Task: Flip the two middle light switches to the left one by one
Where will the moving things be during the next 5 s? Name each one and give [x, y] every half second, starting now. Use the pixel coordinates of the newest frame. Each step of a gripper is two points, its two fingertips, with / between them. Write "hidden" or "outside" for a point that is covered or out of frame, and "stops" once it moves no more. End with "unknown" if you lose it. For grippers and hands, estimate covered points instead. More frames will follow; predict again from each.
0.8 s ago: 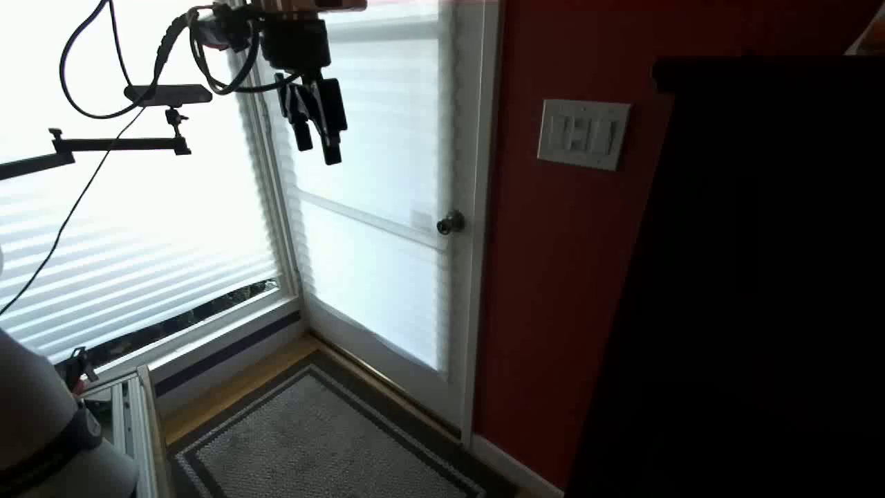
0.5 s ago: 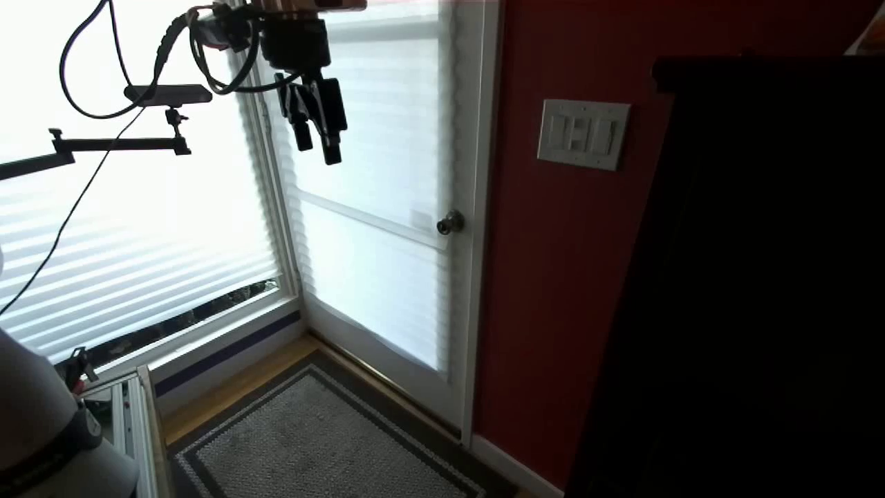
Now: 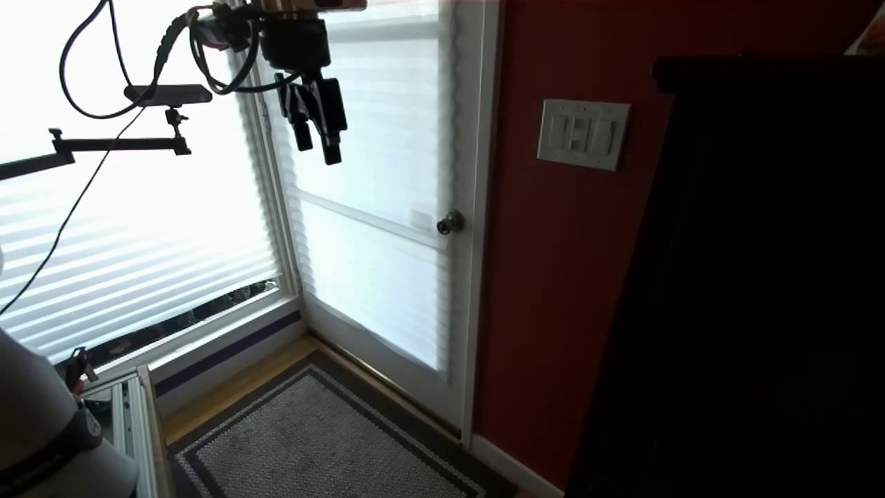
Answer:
gripper: [335, 163]/[309, 151] [387, 176]/[356, 166] [467, 174]/[428, 168] [513, 153]/[473, 151] [523, 145]/[482, 144] [540, 129]/[493, 140] [563, 125]/[531, 139] [571, 126]/[565, 129] [576, 124]/[576, 125] stops

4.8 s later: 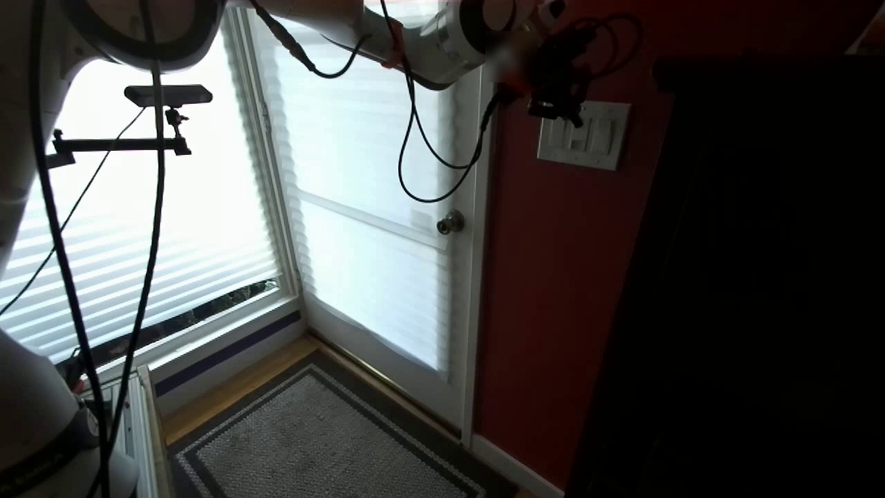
gripper: [580, 123]/[579, 123] [576, 125]/[576, 125] [575, 123]/[575, 123] [575, 123]/[574, 123] [570, 136]/[570, 136] [569, 142]/[568, 142] [569, 148]/[569, 148] [572, 143]/[571, 144] [571, 144]/[571, 144] [570, 143]/[570, 143] [564, 110]/[558, 112]

